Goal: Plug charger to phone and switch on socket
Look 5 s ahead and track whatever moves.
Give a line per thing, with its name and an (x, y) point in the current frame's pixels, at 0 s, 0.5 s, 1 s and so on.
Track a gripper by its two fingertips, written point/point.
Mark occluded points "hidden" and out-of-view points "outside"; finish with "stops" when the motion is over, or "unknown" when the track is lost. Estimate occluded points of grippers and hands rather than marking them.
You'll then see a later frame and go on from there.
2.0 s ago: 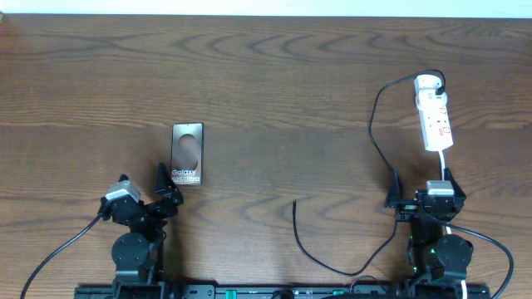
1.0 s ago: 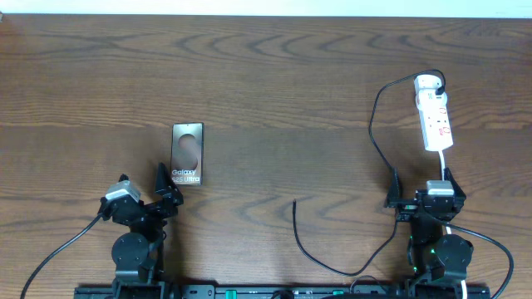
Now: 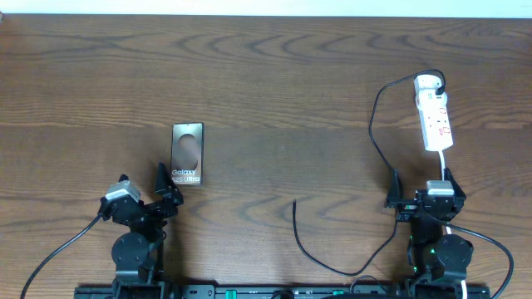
robot's left gripper: (129, 176)/(163, 165) (129, 176)/(163, 165) (129, 176)/(163, 165) (131, 170)/(167, 162) (120, 99)/(164, 95) (150, 104)/(185, 103) (151, 109)/(192, 109) (154, 125)/(195, 124) (171, 143)/(208, 143) stops

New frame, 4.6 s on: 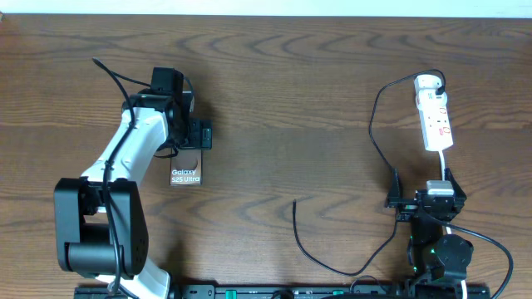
robot's left gripper: (171, 142)/(208, 141) (170, 144)/(207, 144) (170, 146)/(207, 145) (171, 149)/(208, 148) (172, 146)/(208, 146) (173, 149)/(208, 149) (170, 150)/(206, 150) (170, 152)/(205, 153) stops

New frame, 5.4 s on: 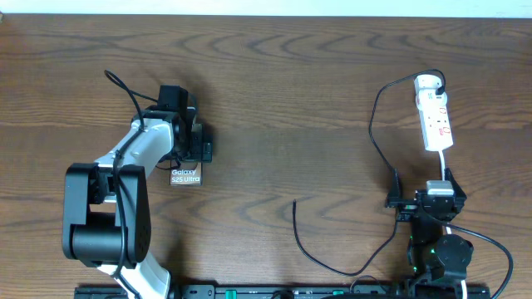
Galaxy smartphone: (187, 154) (187, 154) (187, 154) (185, 154) (185, 154) (185, 154) (185, 154) (189, 143) (196, 124) (202, 109) (205, 107)
robot's left gripper: (171, 155)/(207, 155) (171, 155)/(207, 155) (173, 155)/(205, 155) (175, 155)/(203, 155) (176, 155)/(202, 155) (176, 155)/(202, 155) (176, 155)/(202, 155) (177, 148)/(204, 149) (192, 117)/(215, 104) (204, 122)/(200, 88) (210, 123)/(202, 88)

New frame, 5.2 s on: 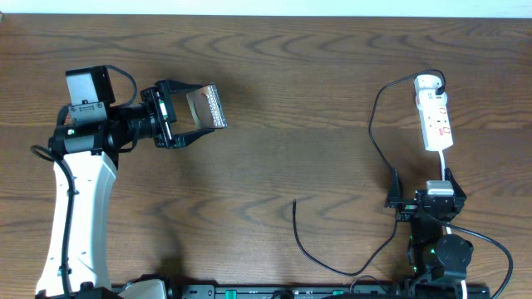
Galaxy smartphone: (206, 106) (201, 118) (186, 142) (176, 161) (180, 161) (182, 159) (182, 159) (182, 157) (181, 154) (184, 153) (194, 154)
robot's left gripper: (210, 123)/(202, 88) (207, 123)/(199, 88) (173, 167)/(178, 135) (163, 175)/(172, 145) (173, 175)/(181, 145) (174, 172)/(182, 141) (174, 171)/(182, 141) (175, 170)/(182, 140) (176, 165)/(181, 134) (183, 166)/(184, 135) (191, 168)/(193, 136)
robot's right gripper: (396, 170)/(444, 170) (396, 170)/(444, 170) (396, 170)/(444, 170) (396, 170)/(444, 170) (386, 167)/(427, 166) (373, 130)/(405, 117) (316, 101)/(322, 112) (259, 124)/(261, 130) (221, 142)/(229, 147) (208, 146)/(218, 150) (203, 149)/(214, 152)

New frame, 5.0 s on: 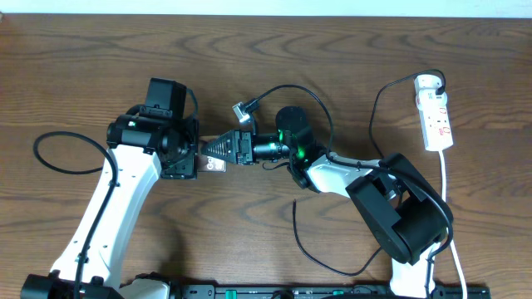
Galaxy smartphone: (194, 154) (202, 154) (202, 154) (202, 154) (202, 154) (202, 154) (202, 155) (201, 156) (201, 157) (202, 156) (213, 150)
robot's left gripper: (191, 168)/(193, 136) (198, 169)/(200, 138) (199, 169)/(199, 138) (199, 169)/(199, 138) (199, 169)/(199, 138) (199, 169)/(199, 138) (198, 170)/(199, 139) (198, 171)/(199, 140) (198, 174)/(199, 137) (198, 174)/(200, 137) (201, 174)/(206, 137)
robot's right gripper: (203, 149)/(214, 152) (203, 148)/(214, 151) (202, 150)/(210, 153) (201, 151)/(206, 153) (201, 151)/(205, 153) (200, 153)/(203, 154) (201, 153)/(202, 153) (201, 154)/(201, 154) (201, 154)/(201, 154) (202, 153)/(202, 153) (215, 146)/(216, 147)

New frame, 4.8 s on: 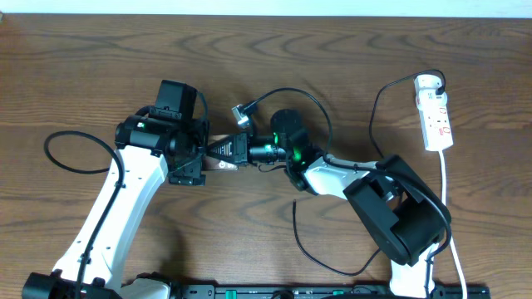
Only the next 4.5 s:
Galaxy smartphone: (206, 154) (223, 145) (258, 121) (255, 115) (252, 109) (248, 102) (236, 94) (228, 95) stops
robot's left gripper: (200, 174)/(204, 137) (205, 167)/(213, 131) (203, 152)/(224, 122) (202, 139)/(226, 111) (202, 131)/(225, 104) (208, 118)/(229, 90) (205, 111)/(223, 80) (203, 98)/(218, 68) (208, 98)/(221, 68) (209, 103)/(220, 76)
robot's right gripper: (207, 150)/(207, 150) (228, 142)/(229, 142) (265, 118)/(265, 118) (265, 98)/(265, 99) (264, 101)/(264, 102) (248, 101)/(248, 102) (242, 93)/(242, 93) (233, 94)/(233, 94) stops

